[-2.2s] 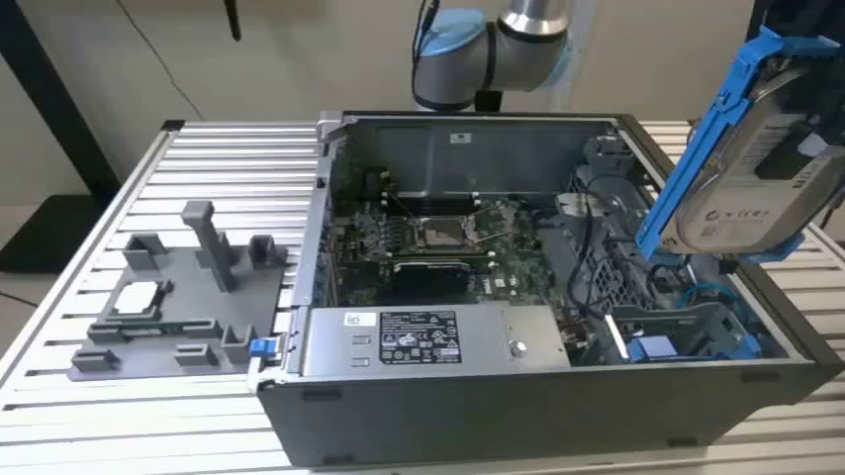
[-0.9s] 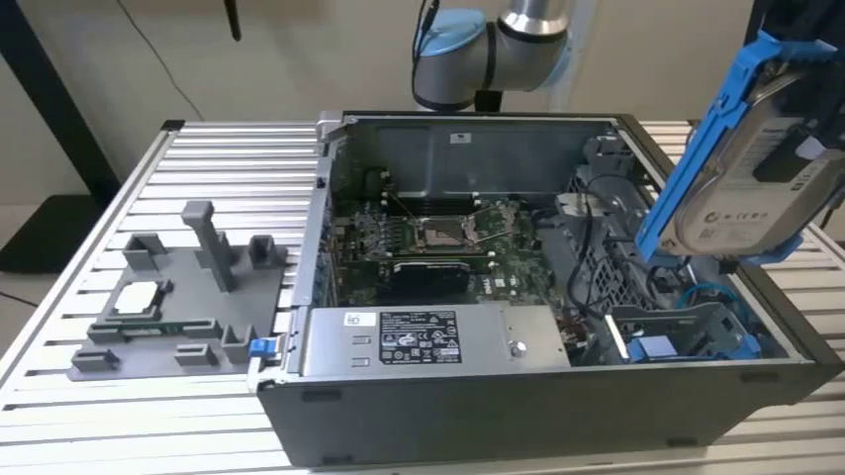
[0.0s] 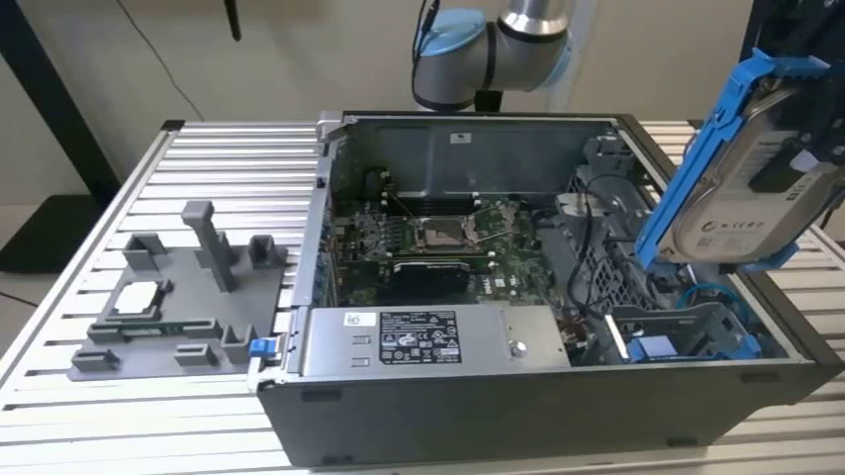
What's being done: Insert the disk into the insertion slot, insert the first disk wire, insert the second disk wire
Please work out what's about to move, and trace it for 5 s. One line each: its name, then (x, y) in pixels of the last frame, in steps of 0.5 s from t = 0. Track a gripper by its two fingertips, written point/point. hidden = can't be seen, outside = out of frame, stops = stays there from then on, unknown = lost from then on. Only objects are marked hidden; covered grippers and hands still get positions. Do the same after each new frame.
hard disk in blue caddy: (763, 169) (761, 176) (759, 182) (757, 189) (753, 195) (751, 202) (747, 208) (744, 215) (740, 222) (735, 228) (731, 235)
gripper: (749, 184)/(749, 184) (746, 189)/(746, 189) (744, 196)/(744, 196) (742, 202)/(742, 202) (739, 209)/(739, 209) (737, 215)/(737, 215) (735, 221)/(735, 221) (732, 226)/(732, 226) (730, 232)/(730, 232) (727, 236)/(727, 236) (723, 241)/(723, 241)

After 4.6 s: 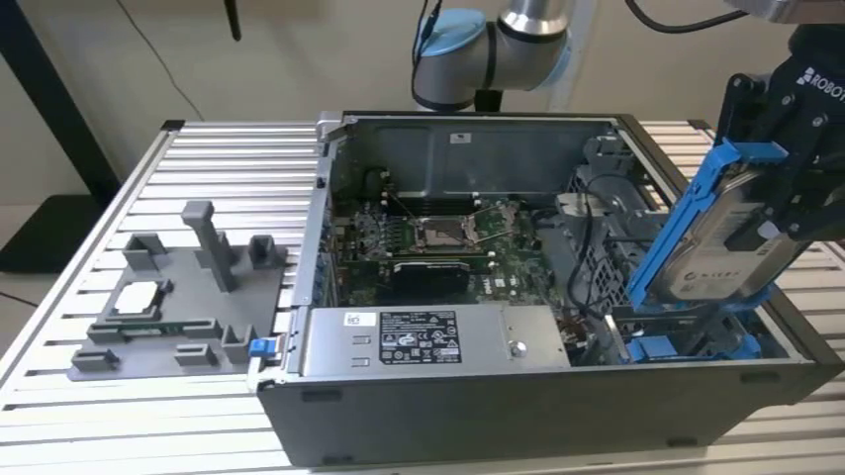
hard disk in blue caddy: (735, 230) (730, 236) (726, 243) (721, 249) (716, 255) (712, 261) (707, 267) (703, 274) (699, 280) (695, 285) (690, 291)
gripper: (726, 237)/(726, 237) (722, 243)/(722, 243) (718, 248)/(718, 248) (714, 254)/(714, 254) (710, 260)/(710, 260) (708, 264)/(708, 264) (704, 269)/(704, 269) (699, 276)/(699, 276) (693, 282)/(693, 282) (689, 289)/(689, 289) (687, 291)/(687, 291)

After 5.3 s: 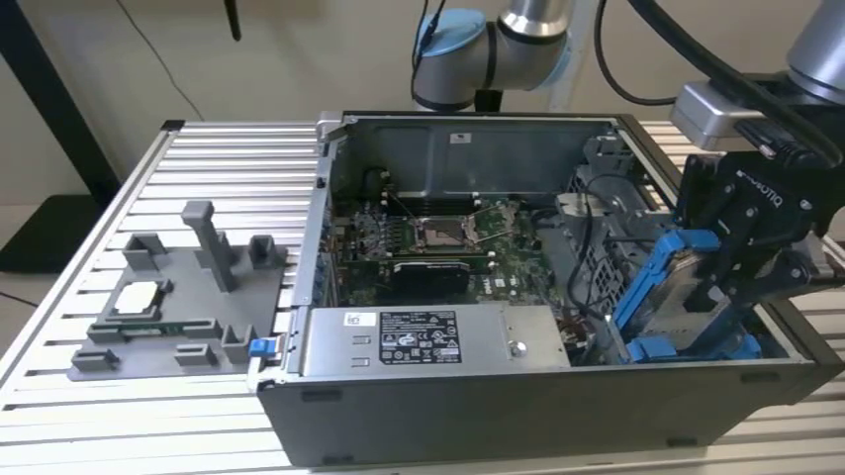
hard disk in blue caddy: (687, 297) (657, 347) stops
gripper: (682, 278)/(698, 301) (671, 244)/(726, 321) (674, 239)/(730, 317) (677, 233)/(736, 311) (682, 224)/(743, 302) (678, 222)/(738, 299) (670, 217)/(727, 293) (664, 213)/(719, 288) (662, 209)/(718, 284) (665, 209)/(723, 283) (658, 206)/(716, 280)

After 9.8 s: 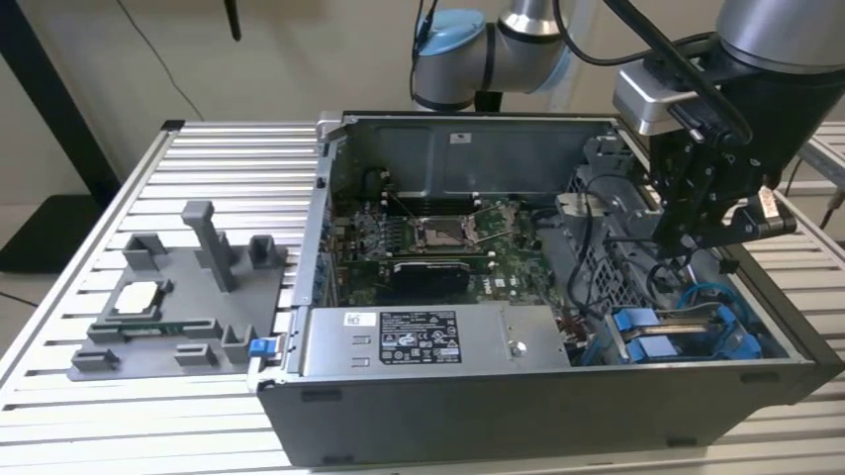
gripper: (649, 203)/(704, 274) (649, 202)/(704, 274) (649, 202)/(705, 273) (649, 202)/(705, 273) (669, 244)/(669, 244) (669, 244)/(669, 244) (669, 244)/(669, 244) (669, 245)/(669, 245) (673, 245)/(673, 245) (687, 247)/(687, 247) (698, 249)/(698, 249)

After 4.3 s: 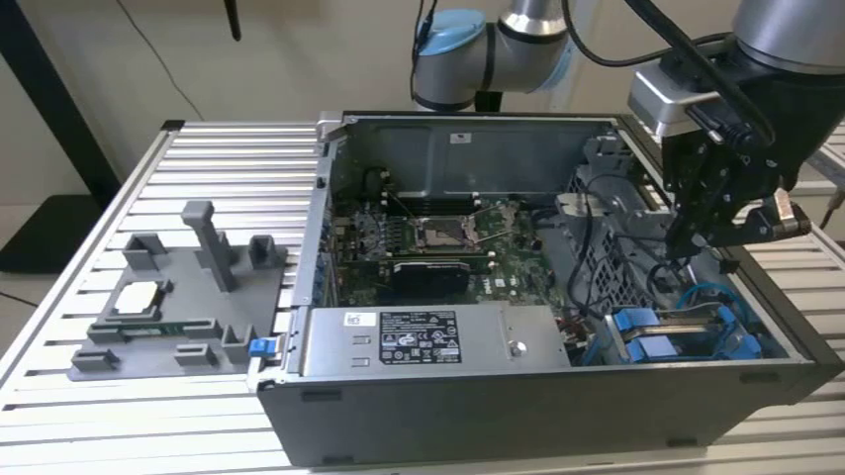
black disk wire: (644, 241) (650, 242) (656, 243) (662, 244) (665, 245) (667, 248) (669, 250) stops
gripper: (681, 246)/(681, 246) (694, 248)/(694, 248) (703, 252)/(703, 252) (710, 258)/(710, 258) (715, 265)/(715, 265) (719, 272)/(719, 272) (721, 279)/(721, 279) (718, 283)/(718, 283) (711, 285)/(711, 285) stops

